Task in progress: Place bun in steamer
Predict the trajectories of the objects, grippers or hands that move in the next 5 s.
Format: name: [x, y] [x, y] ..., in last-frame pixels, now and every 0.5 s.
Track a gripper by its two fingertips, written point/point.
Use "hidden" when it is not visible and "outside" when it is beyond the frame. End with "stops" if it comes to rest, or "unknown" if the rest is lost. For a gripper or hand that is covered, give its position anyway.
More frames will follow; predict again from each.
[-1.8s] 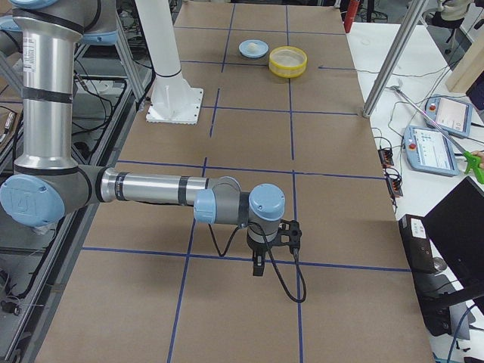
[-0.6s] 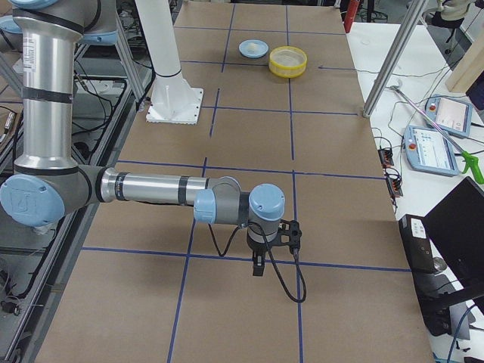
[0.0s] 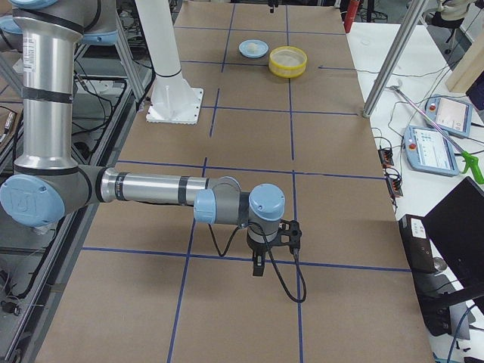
white bun: [253, 47] [253, 47] [253, 47] [253, 47] [253, 47] [252, 47] [252, 47] [253, 45] [258, 42] [268, 47] [278, 53]
robot's left gripper: [272, 23]/[268, 28] [267, 38]/[263, 43] [260, 46]/[256, 53] [256, 49]/[253, 56] [253, 50]/[250, 55] [252, 50]/[249, 55] [252, 51]/[250, 55] [253, 50]/[252, 52] [260, 45]/[259, 47] [270, 52]/[270, 54] [278, 57]/[279, 59]

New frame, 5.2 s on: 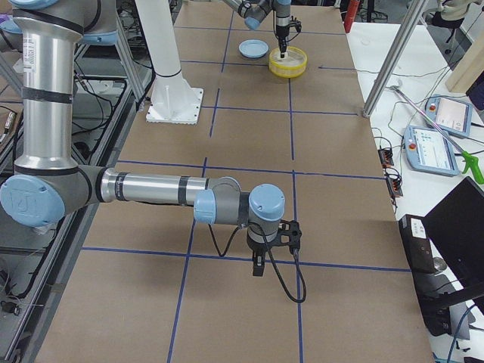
robot's left gripper: [281, 60]/[282, 62] [283, 62]/[284, 65] [283, 62]/[284, 65] [283, 58]/[285, 65] [289, 38]/[289, 45] [281, 8]/[278, 14] outside/[268, 4] outside/[267, 3] stops

